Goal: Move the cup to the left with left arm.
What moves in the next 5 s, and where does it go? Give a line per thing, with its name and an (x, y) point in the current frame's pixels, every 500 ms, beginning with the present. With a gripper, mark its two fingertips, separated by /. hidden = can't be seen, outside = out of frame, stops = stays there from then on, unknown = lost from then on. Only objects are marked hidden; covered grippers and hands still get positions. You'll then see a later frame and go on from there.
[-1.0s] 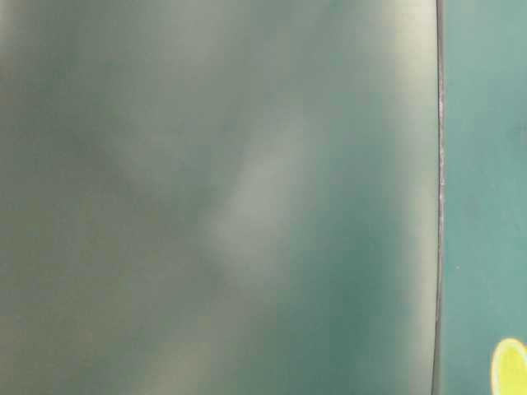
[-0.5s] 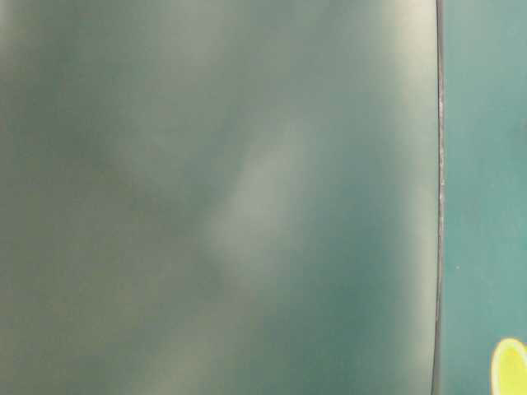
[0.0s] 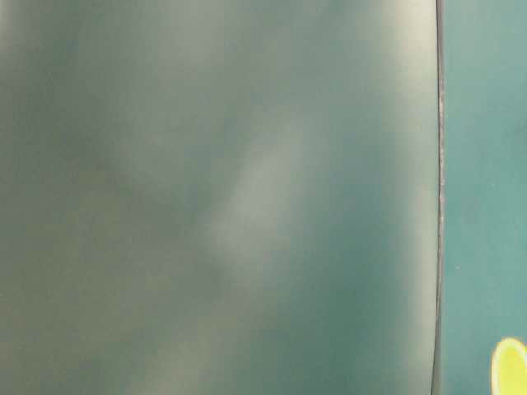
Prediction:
yellow cup: (515, 372) (515, 372) (515, 372) (515, 372) (516, 371) (516, 368) (516, 363) (515, 357) (511, 356) (502, 370) (497, 391)
black robot gripper: outside outside outside outside outside (517, 385)/(525, 393) (516, 367)/(523, 387) (513, 346)/(518, 372) (510, 349)/(513, 374) (494, 368)/(502, 393) outside

